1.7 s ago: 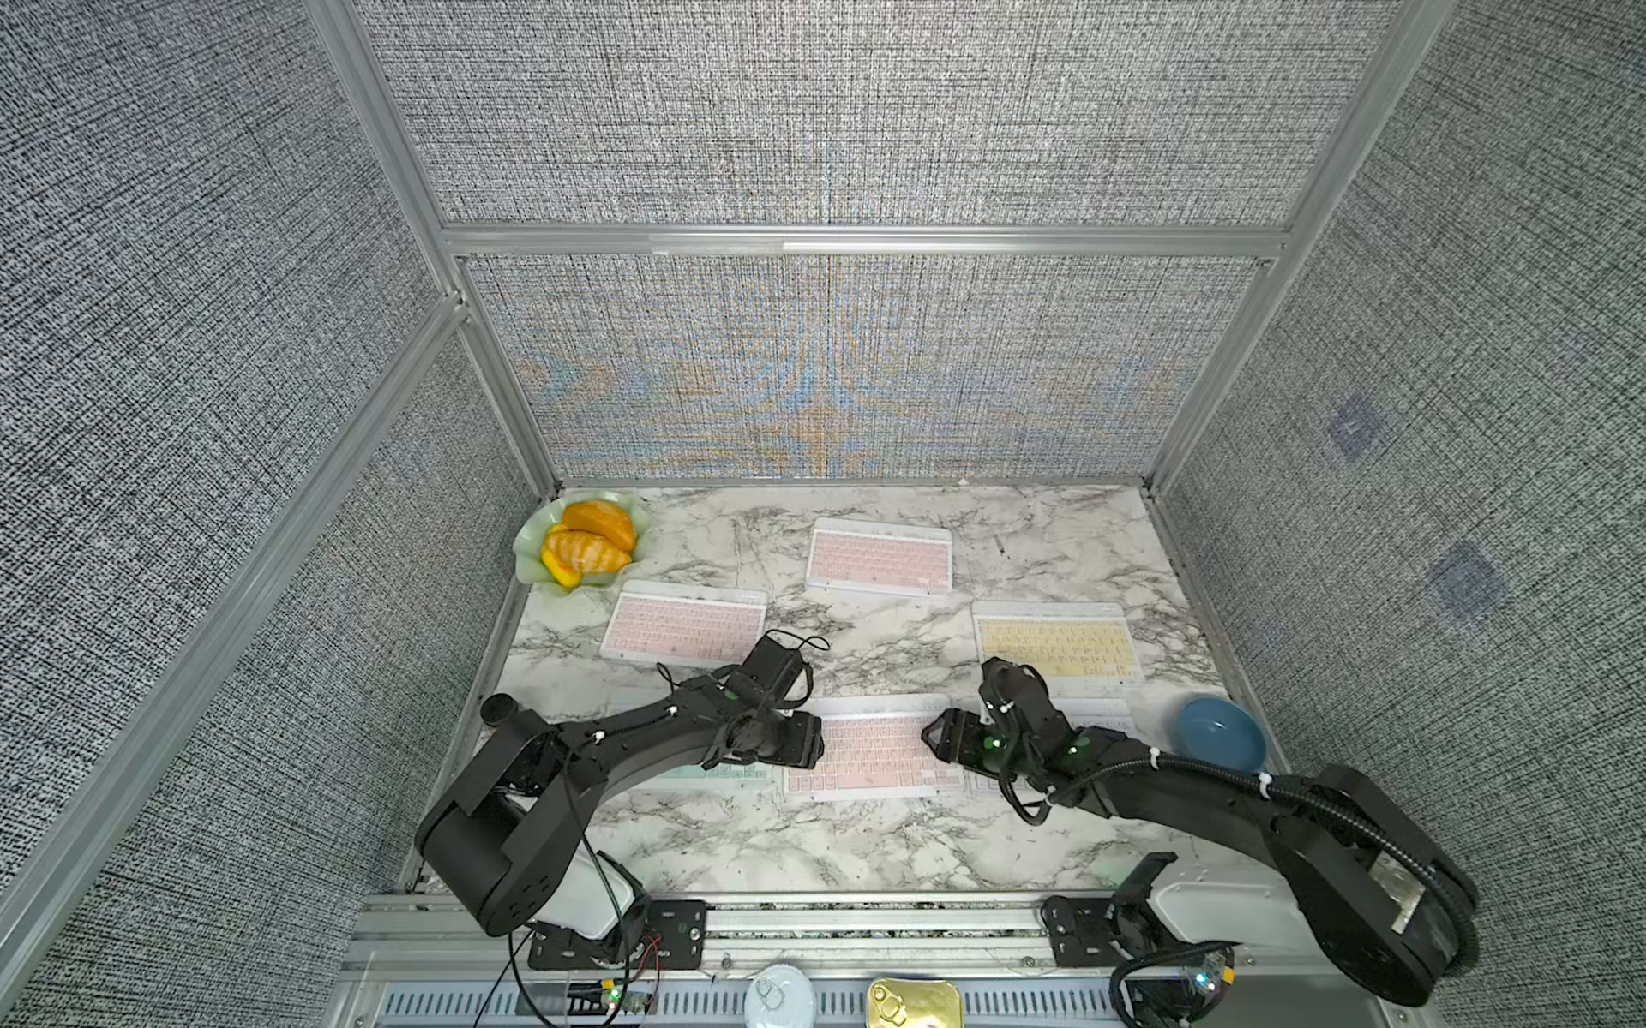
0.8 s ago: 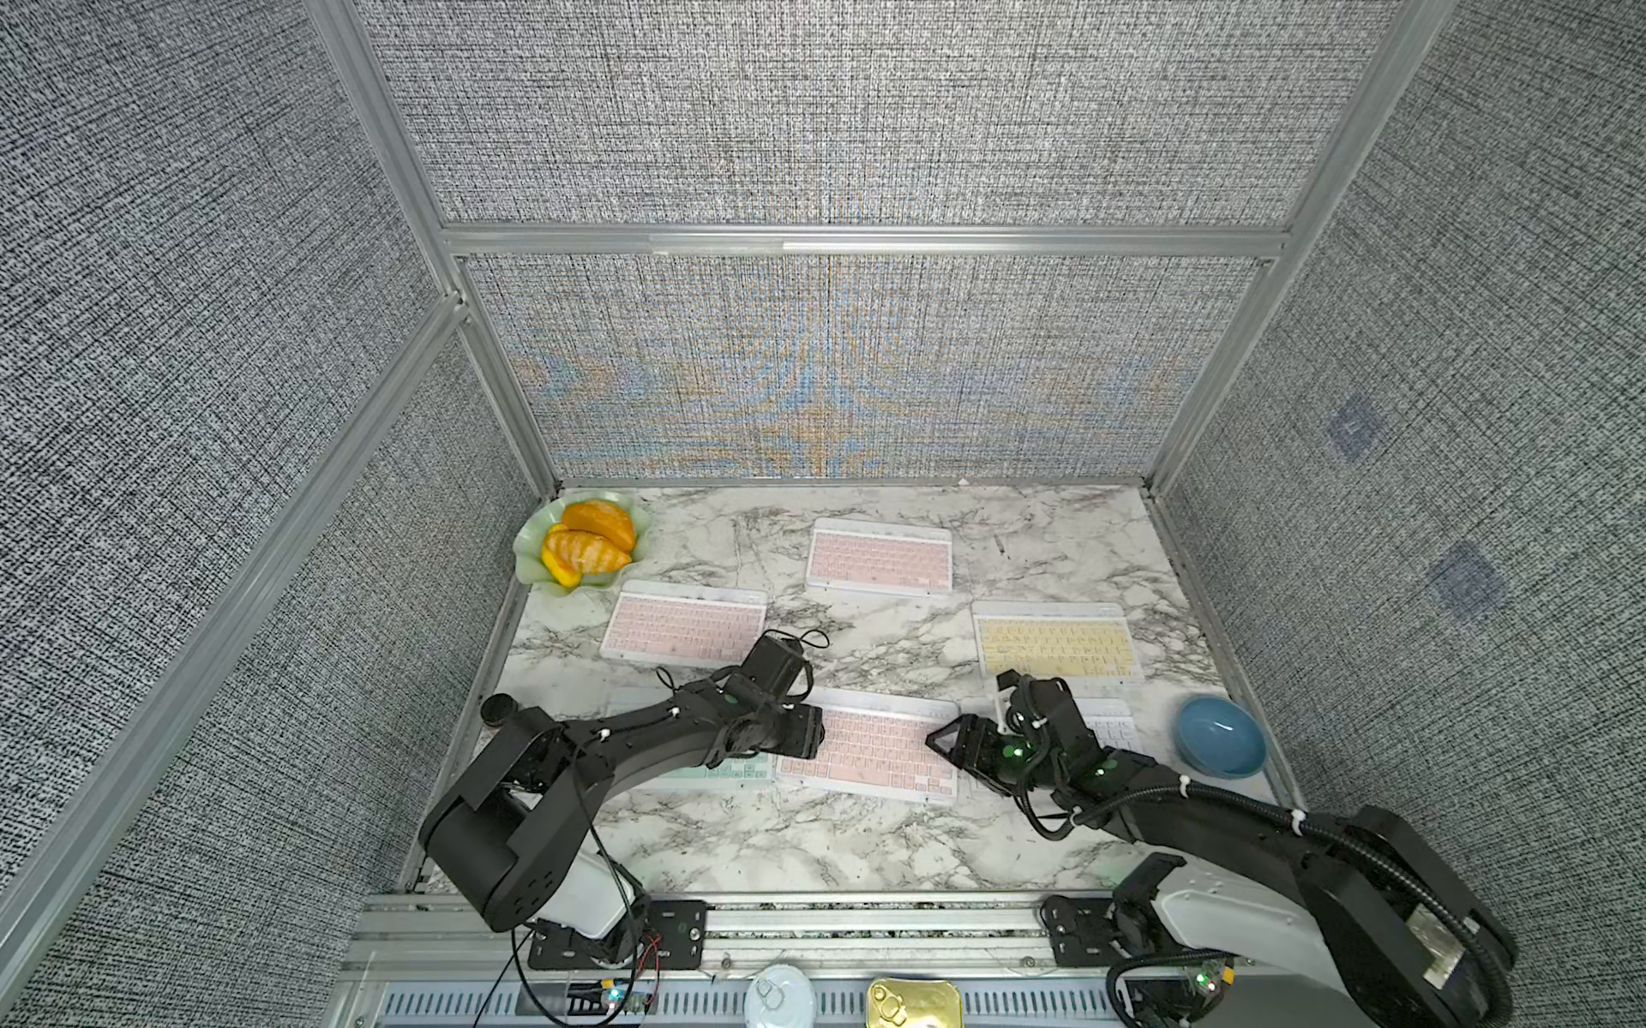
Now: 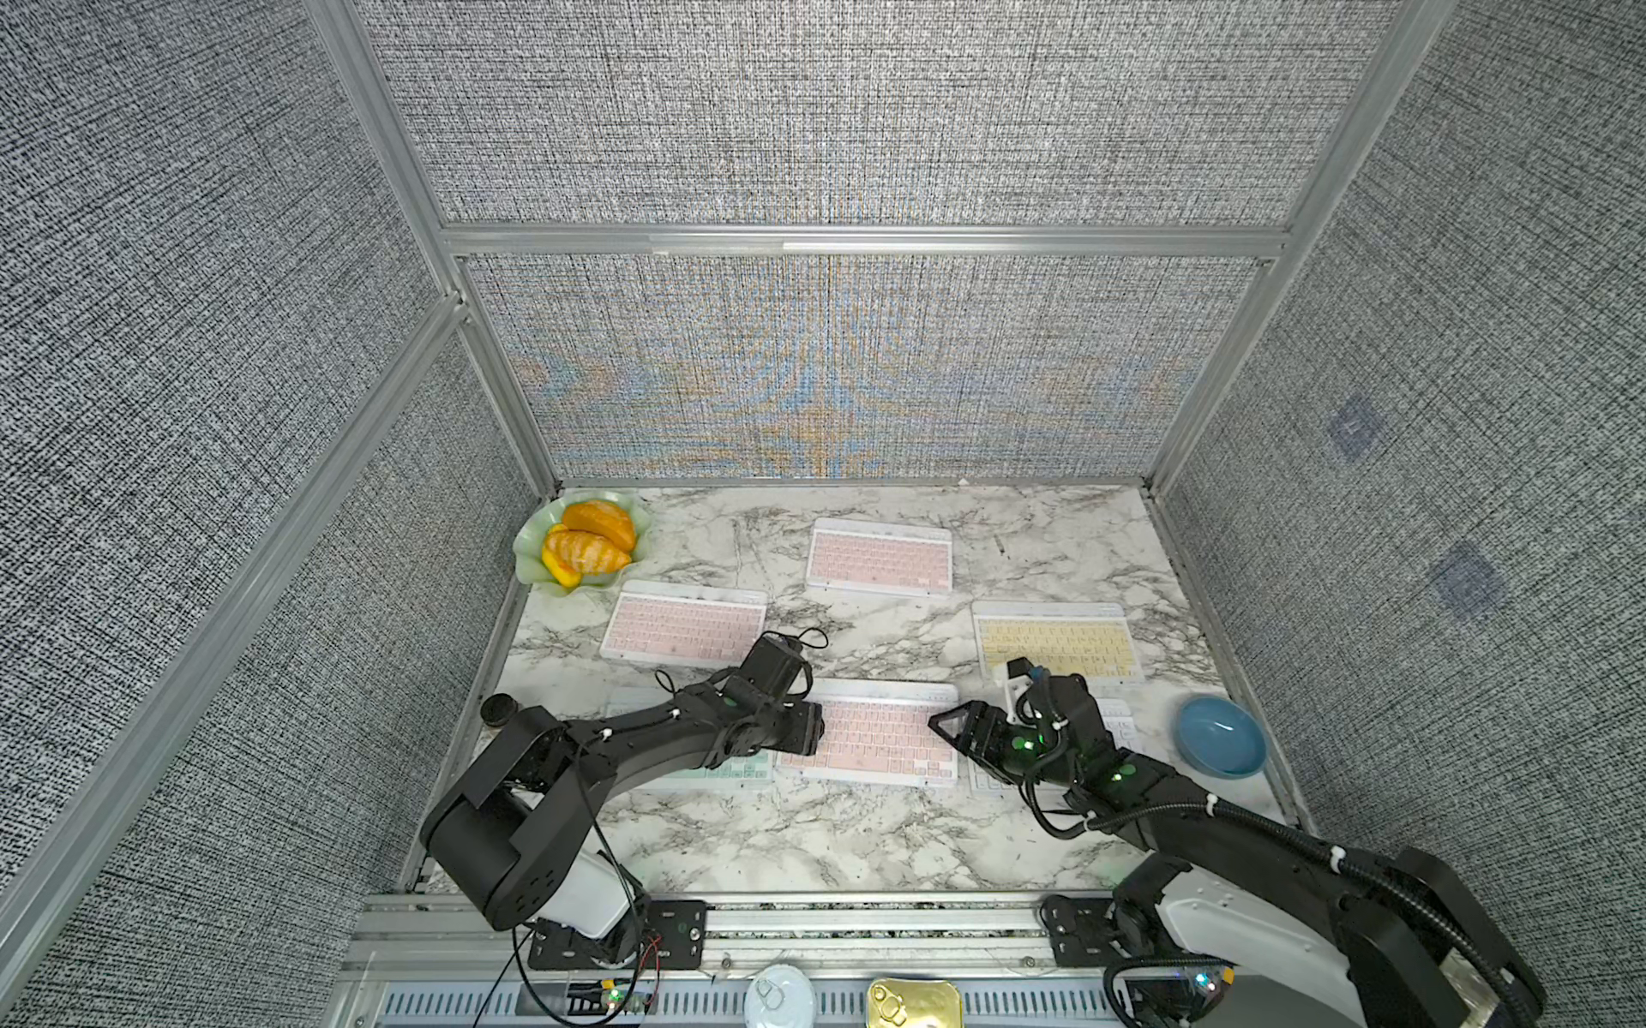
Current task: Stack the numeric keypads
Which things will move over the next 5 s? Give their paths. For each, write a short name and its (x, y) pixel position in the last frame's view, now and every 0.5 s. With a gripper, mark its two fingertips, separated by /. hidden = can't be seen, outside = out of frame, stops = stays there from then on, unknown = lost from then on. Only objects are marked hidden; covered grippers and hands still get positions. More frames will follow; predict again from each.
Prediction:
pink keyboard: (869, 732) (869, 727) (869, 723) (869, 720) (869, 720) (869, 720) (898, 732) (904, 738) (916, 740) (920, 745) (921, 722)
left gripper: (820, 740)/(823, 730) (820, 740)/(823, 730) (820, 739)/(823, 729) (820, 738)/(823, 727) (820, 738)/(823, 727) (820, 738)/(823, 727) (846, 758)/(851, 748) (854, 766)/(860, 756) (858, 766)/(863, 756) (859, 761)/(864, 751) (862, 704)/(867, 694)

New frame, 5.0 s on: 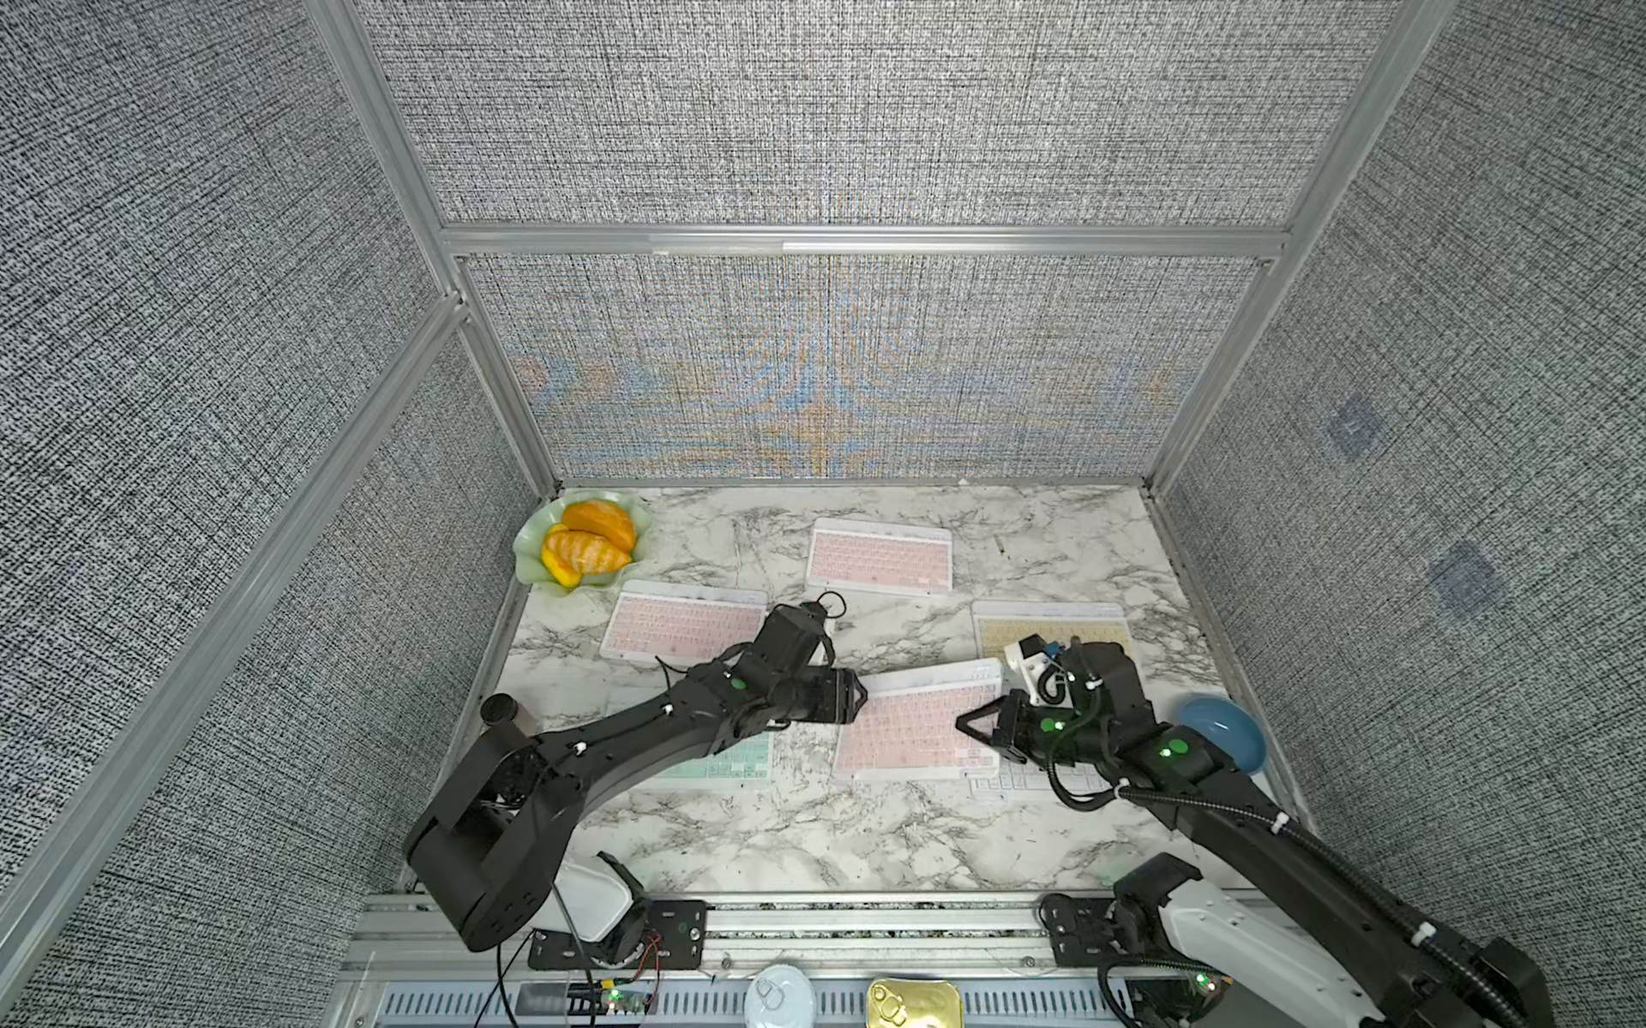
pink keyboard: (921, 722) (912, 600) (909, 531) (896, 512) (885, 529) (885, 538) (885, 541) stops
left gripper: (862, 704)/(867, 694) (821, 625)/(824, 615) (811, 583)/(814, 573) (808, 572)/(811, 562) (806, 580)/(809, 570) (808, 586)/(810, 576) (808, 592)/(811, 581) (810, 593)/(812, 583) (810, 594)/(813, 583) (808, 599)/(810, 589) (802, 609)/(805, 599)
right gripper: (954, 720)/(957, 727) (948, 602)/(950, 607) (945, 530)/(947, 535) (929, 511)/(932, 516) (917, 526)/(920, 531) (916, 533)/(918, 538) (918, 536)/(920, 541) (924, 539)/(926, 546) (931, 540)/(934, 547) (941, 537)/(946, 545) (954, 558)/(959, 568)

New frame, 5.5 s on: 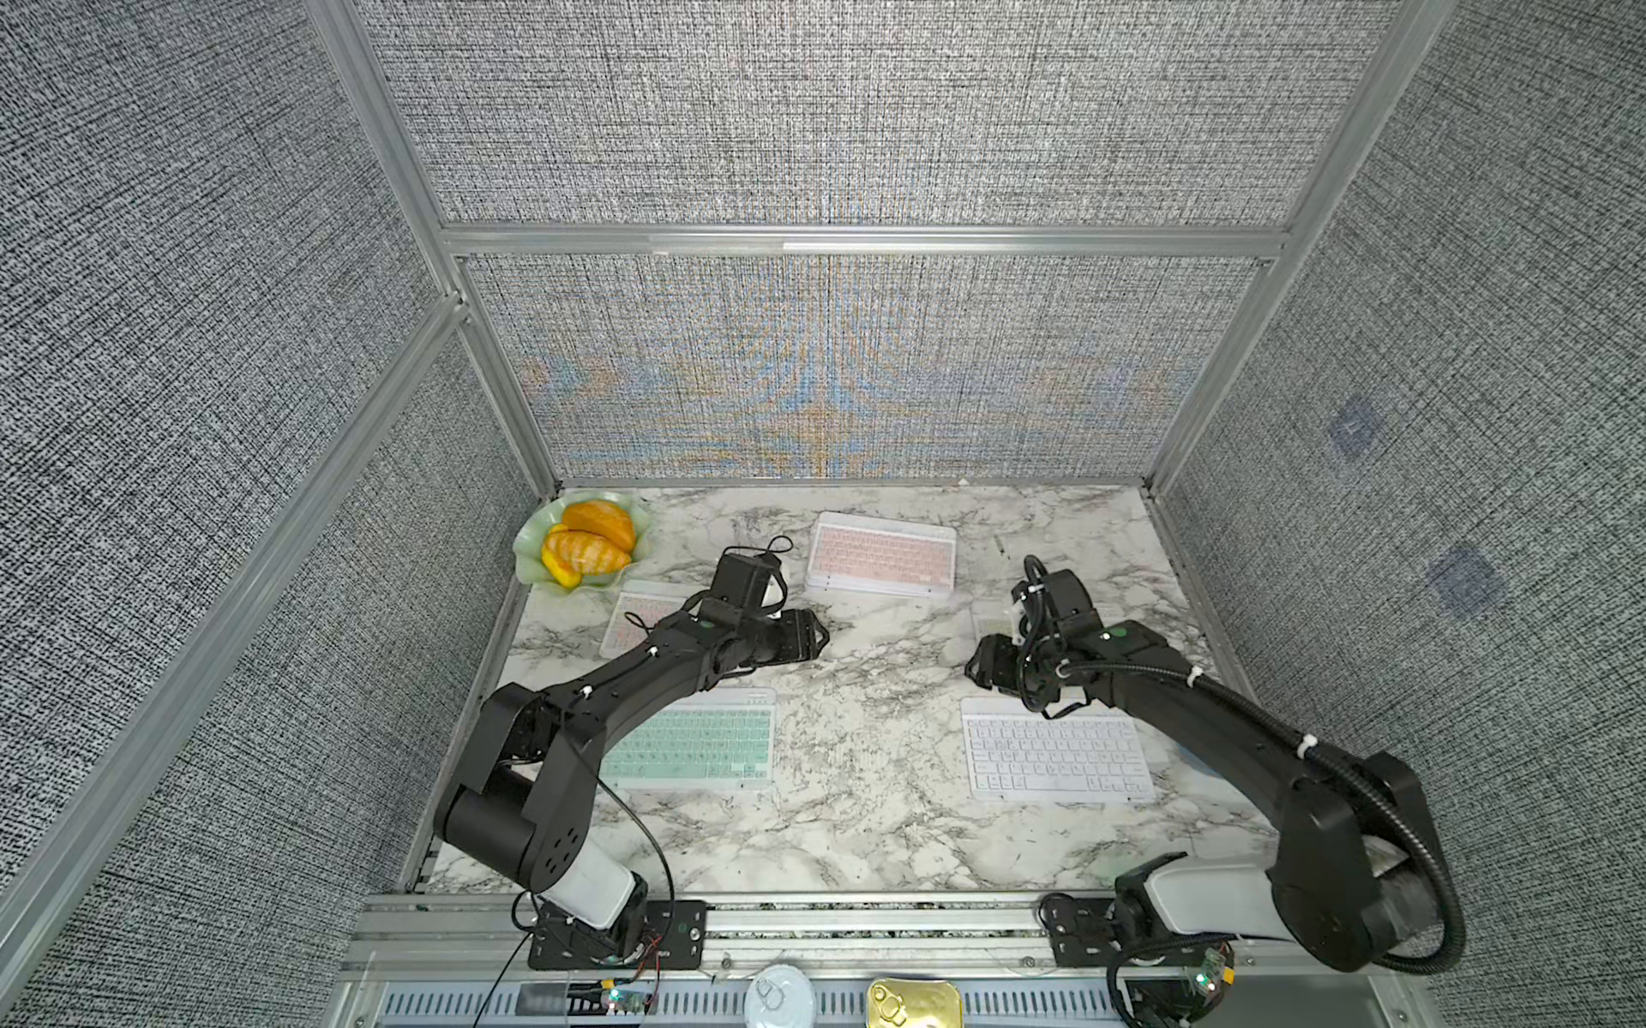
white keyboard: (1057, 750) (1057, 750) (1057, 750) (1029, 742) (968, 728) (927, 721) (917, 718) (916, 717) stops
left gripper: (826, 645)/(828, 635) (828, 662)/(831, 652) (826, 661)/(829, 651) (822, 663)/(825, 653) (817, 663)/(820, 653) (815, 664)/(818, 654) (813, 670)/(816, 659) (833, 669)/(836, 658) (847, 681)/(849, 670) (847, 690)/(851, 680) (848, 696)/(851, 685)
right gripper: (964, 668)/(970, 678) (979, 726)/(984, 736) (971, 724)/(977, 736) (936, 705)/(941, 718) (884, 684)/(892, 696) (848, 669)/(856, 679) (834, 647)/(841, 657) (911, 677)/(919, 688) (964, 711)/(972, 721) stops

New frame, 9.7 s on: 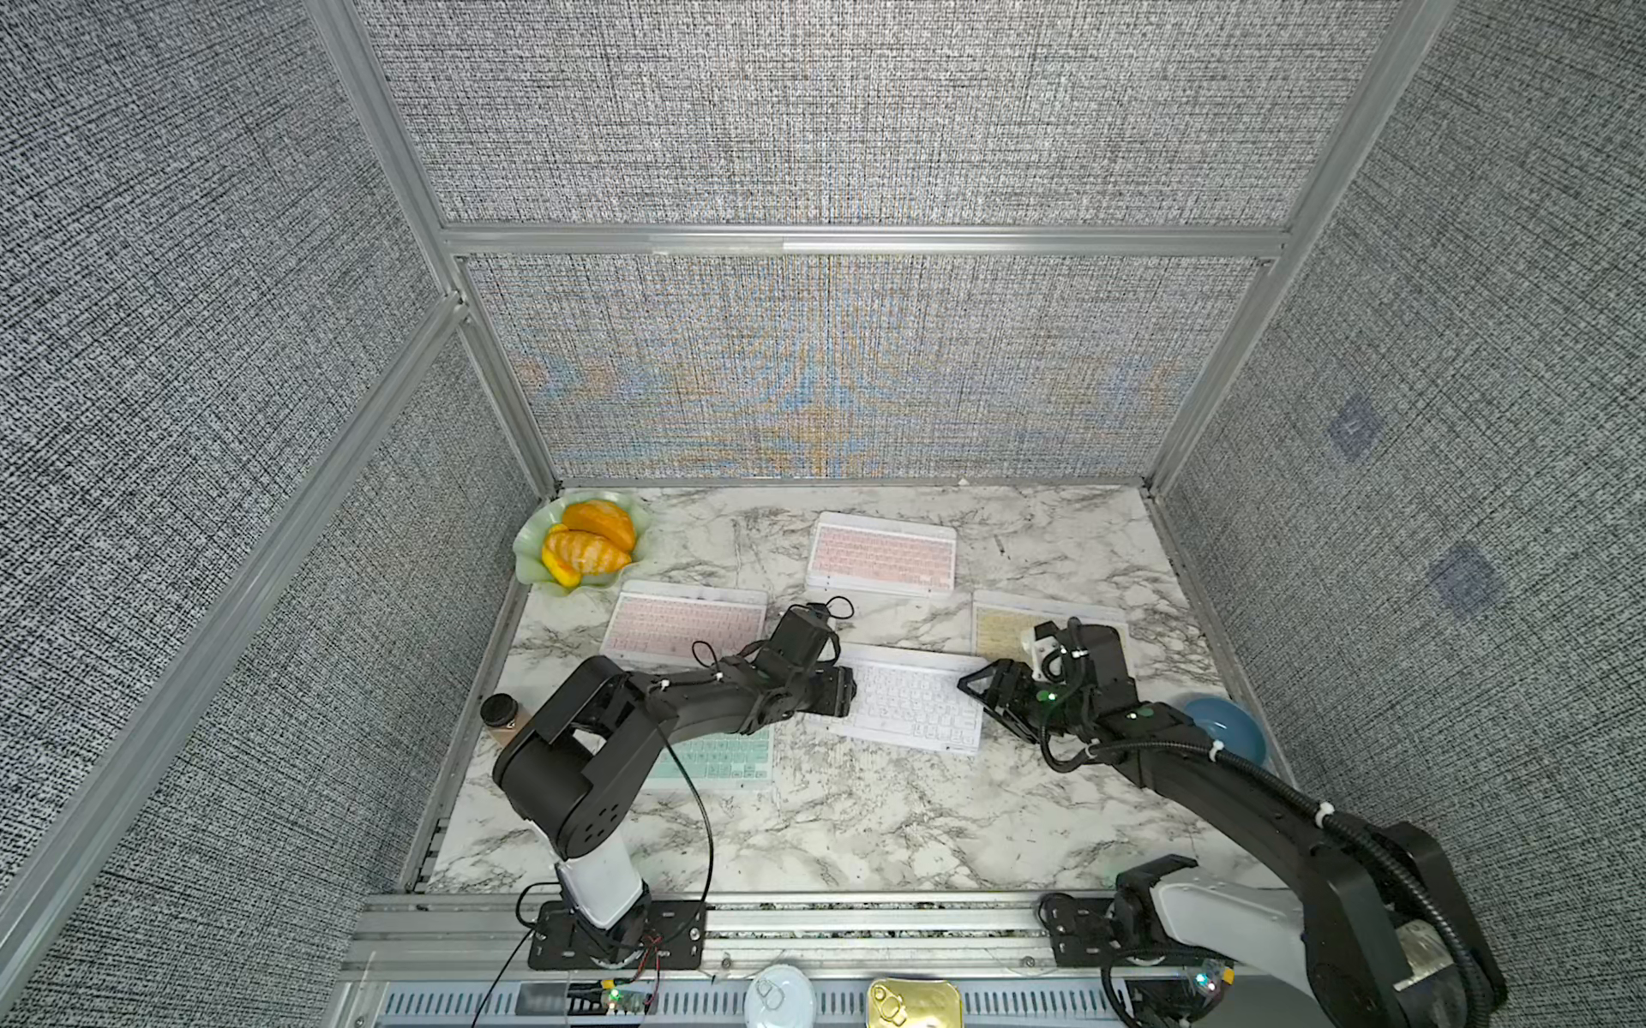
white keyboard: (895, 696) (895, 696) (895, 696) (897, 690) (898, 689) (916, 693) (929, 698) (941, 701) stops
left gripper: (851, 699)/(856, 689) (853, 699)/(856, 689) (854, 699)/(856, 689) (854, 699)/(859, 689) (854, 699)/(859, 689) (872, 709)/(877, 699) (883, 716)/(888, 706) stops
right gripper: (957, 684)/(962, 689) (957, 684)/(962, 689) (957, 682)/(962, 687) (957, 671)/(960, 676) (955, 668)/(959, 673) (938, 678)/(943, 686) (936, 685)/(939, 693) (951, 690)/(953, 698) (967, 694)/(970, 702) (982, 699)/(985, 707) (988, 700)/(990, 708)

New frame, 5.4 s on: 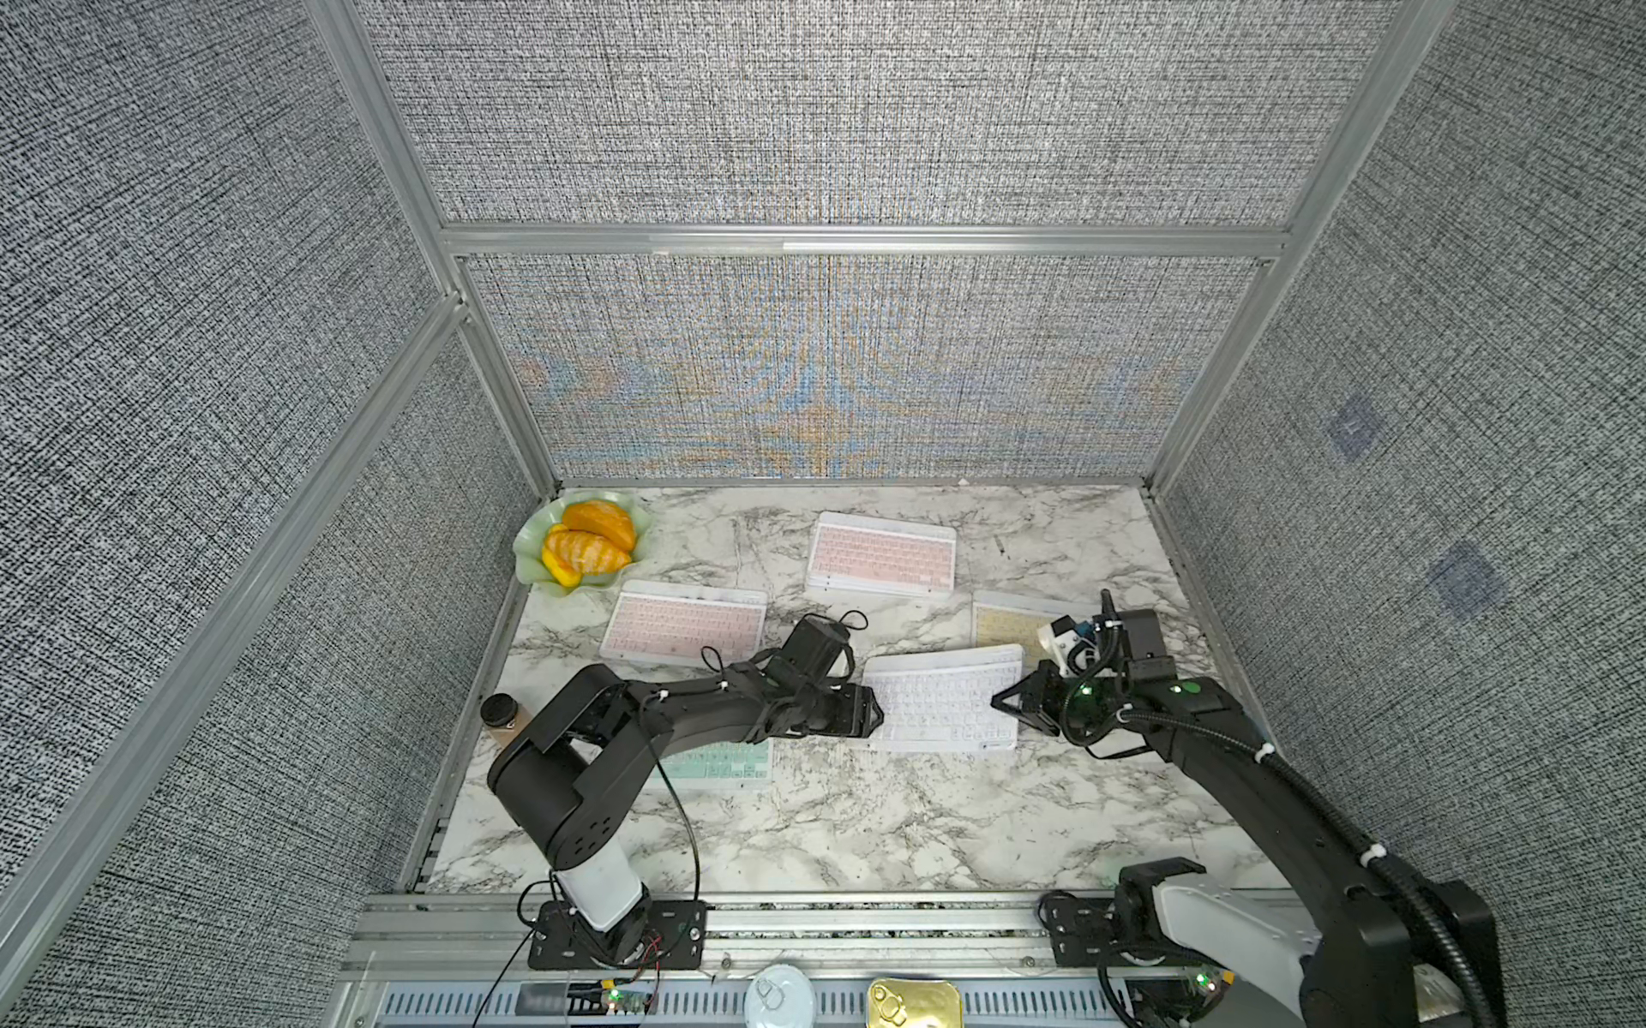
white keyboard: (941, 702) (926, 627) (900, 519) (894, 526) (888, 533) (882, 540) stops
left gripper: (880, 722)/(885, 712) (836, 614)/(838, 604) (802, 594)/(805, 583) (799, 601)/(802, 590) (796, 607)/(798, 597) (792, 614)/(795, 604) stops
right gripper: (990, 699)/(993, 707) (977, 625)/(980, 630) (946, 519)/(949, 527) (940, 524)/(943, 531) (934, 529)/(937, 535) (929, 535)/(931, 540) (931, 540)/(934, 545) (934, 545)/(936, 550) (936, 547)/(939, 553) (944, 542)/(946, 547) (952, 542)/(957, 550)

